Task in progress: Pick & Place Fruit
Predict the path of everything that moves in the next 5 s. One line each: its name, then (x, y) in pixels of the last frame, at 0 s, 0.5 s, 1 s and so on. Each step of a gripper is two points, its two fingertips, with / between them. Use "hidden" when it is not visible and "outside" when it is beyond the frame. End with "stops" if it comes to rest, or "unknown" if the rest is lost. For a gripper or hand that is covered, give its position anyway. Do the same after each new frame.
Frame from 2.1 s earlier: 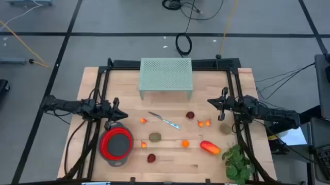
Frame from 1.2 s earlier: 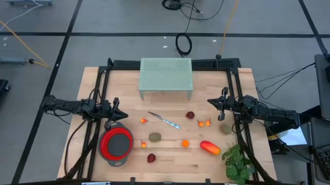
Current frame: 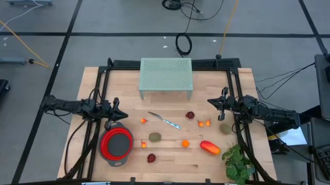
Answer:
robot's left gripper: (128, 116)/(128, 117) (128, 114)/(128, 115) (125, 104)/(125, 104) (135, 110)/(135, 110) (132, 126)/(132, 126) (109, 140)/(109, 140) (96, 144)/(96, 144) (94, 141)/(99, 143) (93, 140)/(102, 143) (97, 143)/(104, 145) (101, 142)/(103, 143)

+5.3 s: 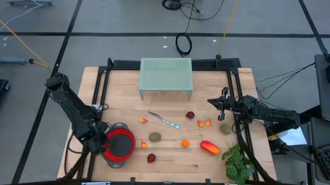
red and gray colander: (118, 145) (119, 147) (125, 143) (140, 132) (148, 126) (155, 114) (155, 87) (158, 72) (159, 69) (159, 66) (156, 65)
robot's left gripper: (102, 142)/(103, 142) (102, 145)/(102, 145) (114, 139)/(114, 139) (130, 124)/(130, 124) (137, 108)/(137, 108) (143, 106)/(143, 106) (148, 90)/(148, 90) (147, 78)/(147, 78) (147, 76)/(147, 76) (147, 72)/(147, 72) (141, 67)/(141, 67)

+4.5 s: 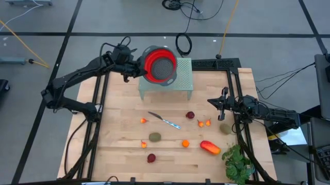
red and gray colander: (159, 66) (156, 65) (153, 65) (153, 67) stops
robot's left gripper: (147, 72)/(147, 72) (141, 67)/(141, 67) (139, 66)/(139, 66) (141, 66)/(141, 66) (140, 68)/(140, 68) (140, 68)/(140, 68) (140, 69)/(140, 69) (139, 69)/(141, 69) (136, 69)/(142, 69) (131, 66)/(137, 65) (118, 64)/(125, 63)

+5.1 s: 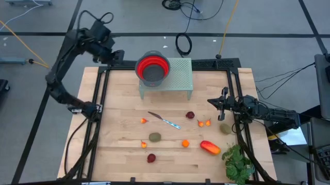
robot's left gripper: (117, 64)/(123, 64) (120, 70)/(122, 71) (131, 76)/(131, 76) (138, 90)/(138, 90) (136, 97)/(136, 97) (132, 104)/(132, 104) (129, 106)/(129, 106) (124, 107)/(124, 107) (122, 107)/(122, 108) stops
robot's right gripper: (206, 102)/(206, 102) (206, 102)/(206, 102) (206, 102)/(206, 102) (206, 102)/(206, 102) (206, 102)/(206, 102) (206, 102)/(206, 102) (208, 95)/(208, 95) (202, 96)/(202, 96) (200, 102)/(200, 102) (201, 112)/(201, 112) (208, 121)/(208, 121)

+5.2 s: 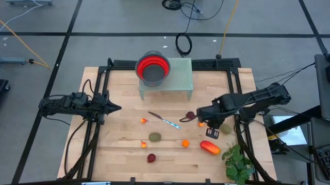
brown kiwi: (225, 129) (225, 129) (225, 129) (225, 129) (225, 129) (225, 129) (225, 129) (225, 129) (225, 130) (221, 131) (208, 130)
robot's right gripper: (213, 125)/(213, 125) (222, 126)/(222, 126) (225, 128)/(228, 124) (226, 129)/(231, 120) (230, 130)/(234, 120) (226, 130)/(230, 121) (223, 132)/(228, 123) (223, 133)/(228, 125) (223, 132)/(228, 126) (220, 134)/(225, 128) (204, 133)/(209, 128)

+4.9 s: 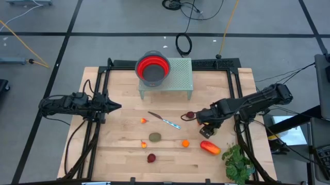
brown kiwi: (211, 131) (184, 126) (171, 115) (170, 114) (170, 110) (169, 92) (170, 76) (175, 57) (172, 51) (161, 53) (154, 58)
robot's right gripper: (207, 133)/(212, 127) (179, 129)/(183, 125) (168, 117)/(170, 113) (168, 117)/(169, 111) (168, 115)/(168, 105) (167, 95)/(168, 86) (167, 78)/(172, 68) (173, 57)/(178, 52) (168, 51)/(173, 47) (155, 56)/(159, 51) (151, 63)/(155, 59)

